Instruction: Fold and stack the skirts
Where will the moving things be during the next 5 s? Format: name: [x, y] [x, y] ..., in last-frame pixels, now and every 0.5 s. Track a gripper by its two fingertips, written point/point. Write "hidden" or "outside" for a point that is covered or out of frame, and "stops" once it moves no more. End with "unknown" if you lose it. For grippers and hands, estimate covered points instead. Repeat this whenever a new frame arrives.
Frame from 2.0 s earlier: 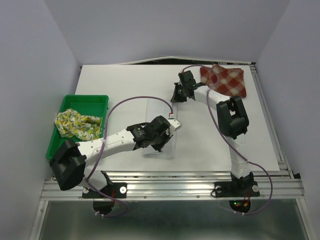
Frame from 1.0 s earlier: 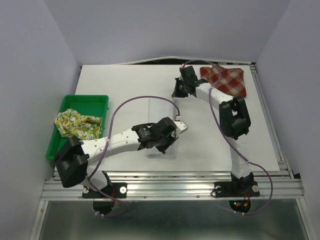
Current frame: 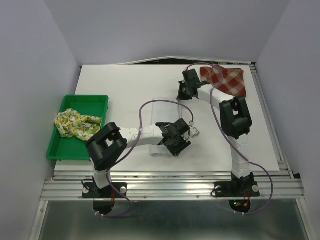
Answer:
white skirt: [166, 127] [166, 125] [166, 125] [166, 126] [166, 127] [166, 127] [167, 129] [168, 132] [169, 135] stops
robot's left gripper: [175, 149]/[179, 155] [174, 145]/[182, 158] [166, 115]/[173, 128] [157, 143]/[156, 153] [162, 147]/[160, 156] [164, 151]/[162, 156] [166, 153]/[166, 153] [171, 154]/[171, 154] [173, 159]/[173, 159] [175, 139]/[175, 139] [169, 126]/[169, 126]
robot's right gripper: [179, 98]/[179, 98] [179, 98]/[184, 98] [169, 87]/[179, 87] [168, 118]/[173, 119] [168, 118]/[172, 119] [168, 118]/[172, 119] [168, 118]/[172, 119] [165, 115]/[173, 115] [164, 106]/[169, 105] [166, 118]/[166, 118] [164, 125]/[165, 125]

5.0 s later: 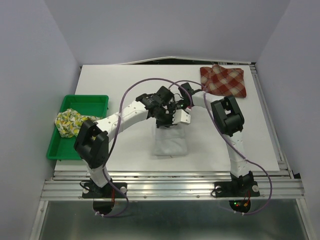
white skirt: [170, 136] [169, 135] [169, 135] [169, 135] [169, 135] [169, 135] [169, 130] [174, 113] [181, 94] [192, 80] [203, 76]
robot's left gripper: [169, 126]/[169, 126] [169, 119]/[169, 119] [168, 117]/[168, 123] [147, 86]/[158, 100] [142, 104]/[151, 108] [158, 130]/[164, 131] [159, 130]/[163, 129] [156, 115]/[164, 116] [145, 101]/[158, 106] [143, 105]/[156, 110] [144, 105]/[156, 111]
robot's right gripper: [164, 125]/[165, 125] [165, 126]/[165, 126] [163, 121]/[165, 121] [170, 95]/[179, 93] [165, 126]/[174, 124] [176, 131]/[188, 132] [175, 135]/[182, 137] [183, 117]/[183, 117] [190, 92]/[190, 92] [201, 78]/[201, 78] [213, 72]/[213, 72]

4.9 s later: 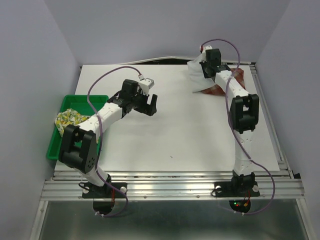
white skirt: [201, 76] [212, 74] [214, 76] [215, 77] [215, 77] [215, 77] [215, 77] [219, 77] stops
robot's left gripper: [144, 105]/[156, 111] [144, 105]/[156, 111] [144, 106]/[156, 112] [143, 106]/[155, 113] [142, 103]/[155, 110] [142, 104]/[155, 111] [143, 106]/[155, 113] [143, 107]/[155, 114] [143, 107]/[155, 114] [130, 95]/[143, 100] [67, 99]/[86, 104]
robot's right gripper: [211, 73]/[211, 73] [223, 72]/[223, 72] [226, 78]/[226, 78] [222, 81]/[236, 78] [224, 70]/[235, 71] [225, 81]/[232, 85] [223, 82]/[227, 85] [230, 81]/[230, 81] [233, 79]/[233, 79] [234, 72]/[247, 76] [230, 76]/[245, 75]

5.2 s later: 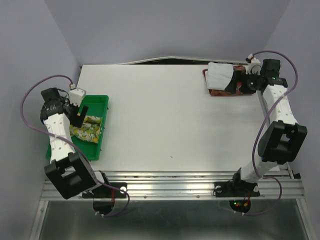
lemon-print skirt: [78, 125] [78, 125] [92, 89] [157, 100] [165, 132] [166, 125] [166, 119] [167, 119] [167, 119] [167, 118] [167, 122]
robot's left gripper: [65, 115]/[81, 122] [80, 128]/[82, 130] [82, 64]/[82, 64] [151, 93]/[151, 93] [163, 127]/[163, 127] [154, 114]/[159, 118] [128, 88]/[137, 98] [155, 112]/[160, 125] [169, 123]/[172, 134] [170, 120]/[170, 120] [155, 113]/[155, 113]
robot's right gripper: [226, 89]/[239, 89] [224, 99]/[237, 99] [223, 98]/[235, 97] [222, 98]/[233, 95] [203, 123]/[210, 113] [187, 130]/[193, 119] [179, 118]/[188, 107] [178, 110]/[189, 104] [180, 107]/[187, 105] [185, 109]/[185, 109] [192, 127]/[196, 124]

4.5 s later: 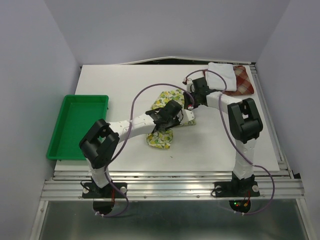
lemon-print skirt: [167, 118] [167, 121] [167, 125] [166, 120] [168, 101] [173, 84] [172, 110] [173, 132] [171, 130] [168, 130] [163, 129]
robot's left gripper: [170, 121]/[170, 121] [156, 113]/[156, 113] [151, 109]/[151, 109] [146, 107]/[146, 107] [139, 71]/[139, 71] [136, 76]/[136, 76] [130, 97]/[130, 97] [141, 105]/[141, 105] [134, 82]/[141, 85] [135, 118]/[139, 119] [143, 108]/[146, 109]
robot's right gripper: [185, 109]/[185, 108] [192, 125]/[194, 124] [200, 108]/[208, 107] [195, 108]/[197, 108] [201, 78]/[201, 78] [216, 58]/[216, 58] [227, 73]/[227, 73] [205, 101]/[205, 101] [201, 89]/[209, 87] [203, 118]/[206, 117] [197, 136]/[199, 133]

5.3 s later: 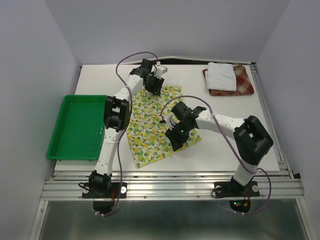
lemon-print skirt: [159, 124] [160, 125] [160, 126] [161, 121] [163, 115] [164, 113] [164, 113] [164, 112] [164, 112] [165, 112] [163, 117]
robot's left gripper: [156, 93]/[160, 96] [140, 82]/[146, 86] [133, 131]/[136, 135] [140, 115]/[143, 117] [134, 105]/[137, 110] [130, 134]/[132, 142] [130, 135]/[131, 143] [134, 146]/[134, 154] [134, 146]/[134, 146] [134, 143]/[134, 143] [131, 130]/[131, 130]
robot's right gripper: [174, 149]/[177, 145] [187, 128]/[190, 122] [189, 148]/[190, 143] [186, 140]/[188, 135] [187, 131]/[189, 125] [197, 143]/[197, 137] [194, 142]/[194, 136] [194, 140]/[194, 138] stops

